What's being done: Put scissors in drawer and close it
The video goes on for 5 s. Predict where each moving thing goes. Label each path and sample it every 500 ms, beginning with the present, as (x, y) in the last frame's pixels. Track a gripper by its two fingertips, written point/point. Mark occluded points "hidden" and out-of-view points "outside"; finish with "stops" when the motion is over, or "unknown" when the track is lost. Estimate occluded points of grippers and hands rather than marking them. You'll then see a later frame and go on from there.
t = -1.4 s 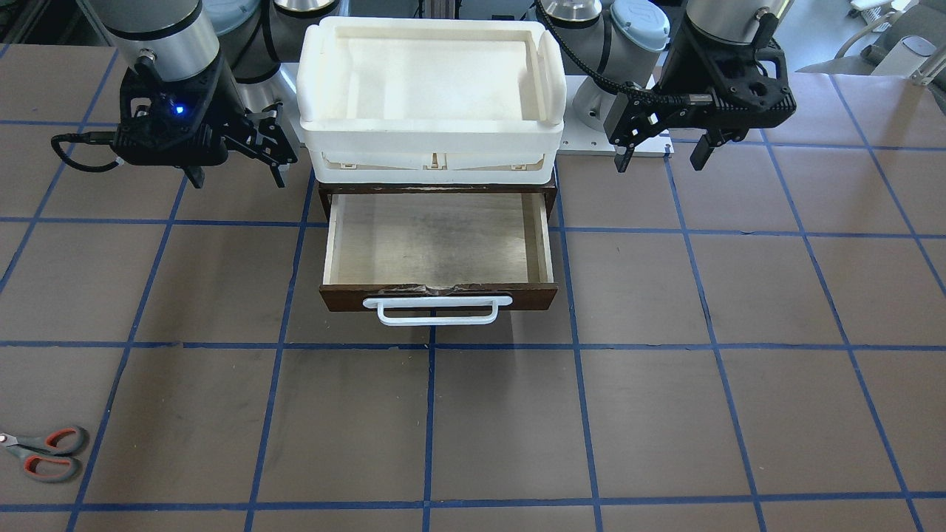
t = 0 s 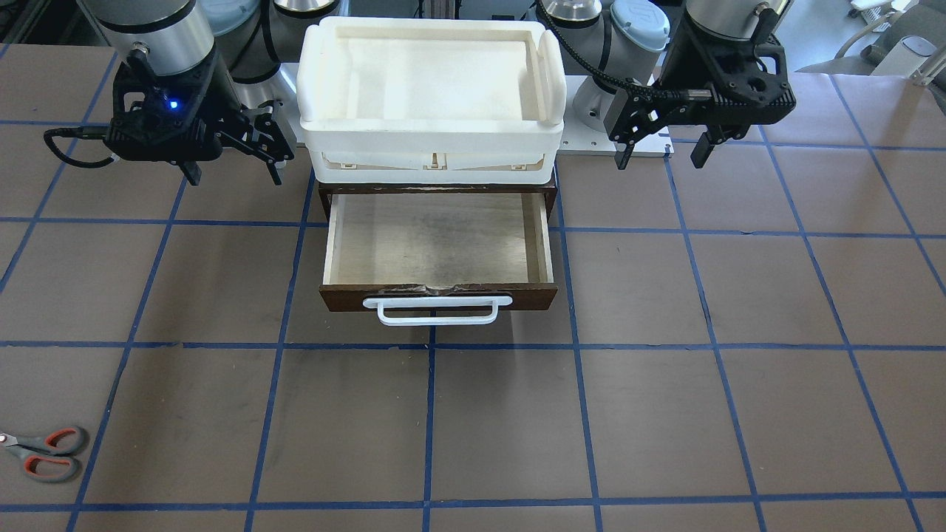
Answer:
robot's right gripper: (279, 180)/(204, 181) (281, 174)/(206, 176) (279, 173)/(205, 176) (276, 176)/(201, 179) (238, 192)/(161, 209) (169, 236)/(95, 268) (120, 278)/(52, 321) (77, 318)/(20, 369) (52, 347)/(1, 401) (28, 382)/outside (41, 388)/outside

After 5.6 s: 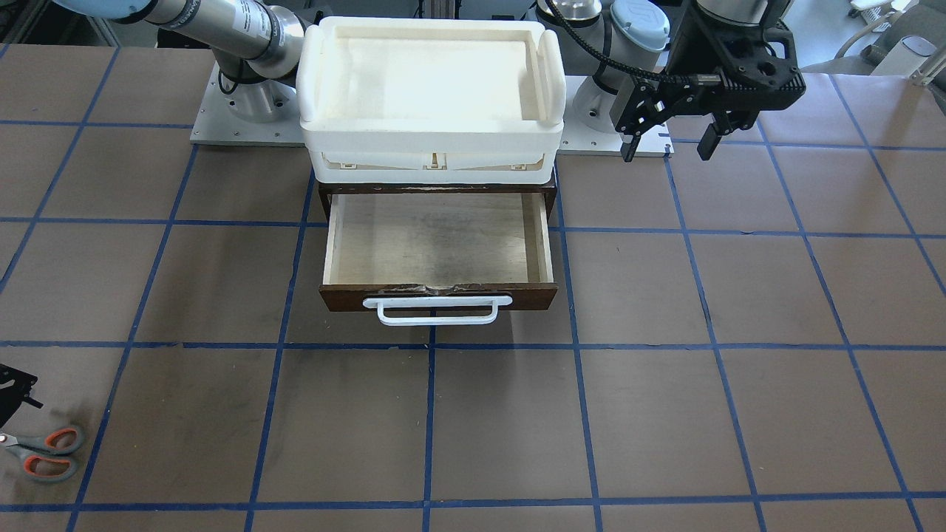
scissors with orange-grey handles: (25, 449) (25, 449) (25, 449) (23, 446) (21, 444) (39, 428) (93, 391) (147, 353) (231, 317) (317, 288) (383, 268)
robot's right gripper: (49, 394)/(7, 448) (53, 398)/(15, 447) (52, 403)/(21, 444) (50, 408)/(25, 439) (41, 414)/(28, 430) (28, 409)/(14, 426) (51, 379)/(39, 399) (115, 346)/(106, 366) (210, 310)/(205, 330) (301, 280)/(298, 299) (360, 260)/(358, 278)

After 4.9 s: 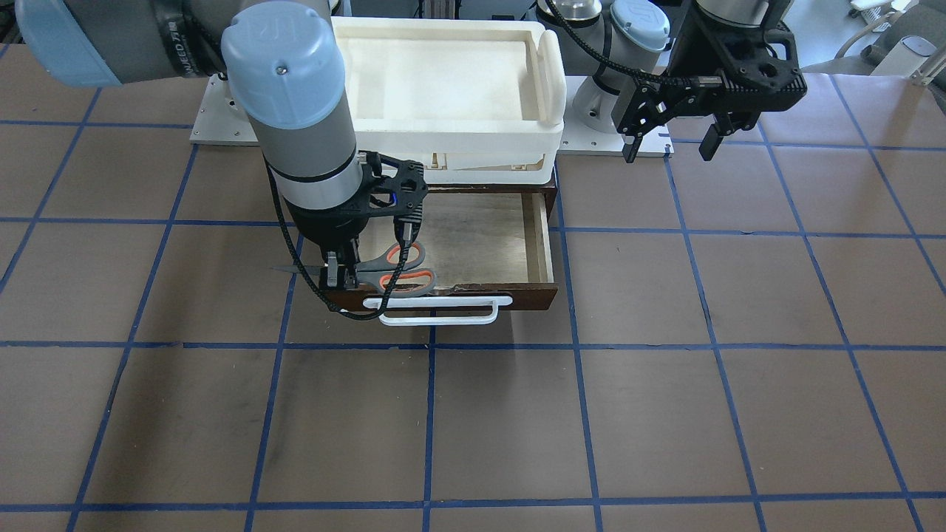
scissors with orange-grey handles: (378, 269) (406, 262) (423, 257) (431, 254) (437, 253) (439, 259) (440, 266) stops
robot's left gripper: (702, 153)/(630, 157) (702, 153)/(631, 157) (702, 153)/(630, 157) (702, 153)/(630, 157) (701, 153)/(630, 157) (702, 153)/(630, 157) (703, 152)/(631, 156) (704, 151)/(631, 155) (701, 156)/(629, 158) (692, 166)/(622, 171) (619, 199)/(550, 207)
robot's right gripper: (352, 263)/(350, 281) (386, 251)/(385, 269) (408, 244)/(407, 262) (424, 241)/(424, 258) (427, 239)/(427, 255) (429, 238)/(427, 255) (438, 226)/(434, 262) (443, 212)/(417, 265) (441, 219)/(384, 253) (371, 229)/(298, 245) (290, 236)/(214, 240)

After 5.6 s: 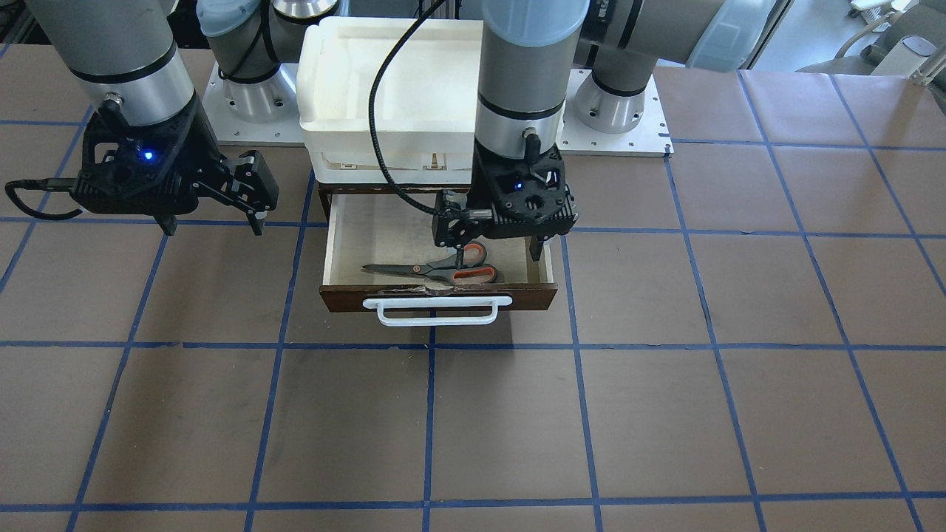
scissors with orange-grey handles: (440, 267) (440, 267) (440, 267) (440, 266) (440, 265) (440, 263) (440, 259) (440, 254) (440, 247) (439, 237) (438, 227)
wooden drawer with white handle: (438, 253) (438, 253) (438, 253) (438, 251) (438, 249) (438, 247) (438, 243) (439, 239) (439, 233) (440, 222) (440, 212)
robot's left gripper: (534, 252)/(465, 260) (486, 304)/(418, 312) (469, 344)/(405, 351) (464, 356)/(405, 361) (455, 346)/(398, 351) (455, 333)/(399, 337) (456, 327)/(400, 331) (459, 319)/(402, 323) (464, 303)/(406, 308) (465, 289)/(408, 295) (467, 275)/(410, 282)

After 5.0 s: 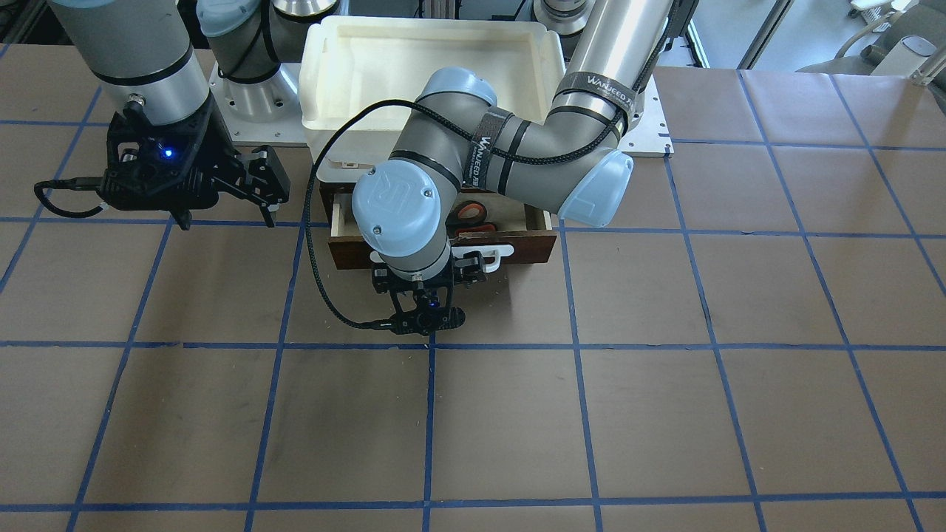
wooden drawer with white handle: (440, 211) (440, 204) (439, 196) (437, 190) stops
robot's left gripper: (468, 273)/(411, 281) (470, 259)/(414, 267) (473, 254)/(419, 262) (473, 245)/(419, 254) (466, 234)/(413, 241) (466, 240)/(411, 247) (489, 262)/(428, 262) (561, 237)/(494, 230) (612, 200)/(538, 193) (626, 191)/(552, 187) (626, 193)/(554, 189)

